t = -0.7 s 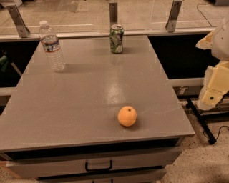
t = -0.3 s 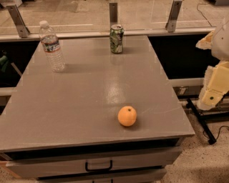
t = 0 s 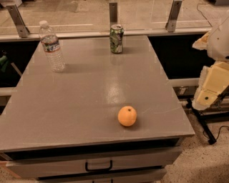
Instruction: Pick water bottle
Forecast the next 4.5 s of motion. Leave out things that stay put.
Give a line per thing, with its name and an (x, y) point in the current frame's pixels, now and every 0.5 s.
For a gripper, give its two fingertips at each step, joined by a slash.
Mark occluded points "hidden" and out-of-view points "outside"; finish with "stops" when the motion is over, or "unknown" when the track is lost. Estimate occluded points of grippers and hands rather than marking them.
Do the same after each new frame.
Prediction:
robot gripper: (198, 107)/(193, 46) (152, 99)/(154, 42) (120, 91)/(128, 37) (97, 83)/(109, 32) (73, 75)/(89, 26) (62, 75)/(80, 27) (53, 68)/(73, 25) (44, 58)/(67, 22) (37, 53)/(56, 28) (35, 49)/(47, 35)

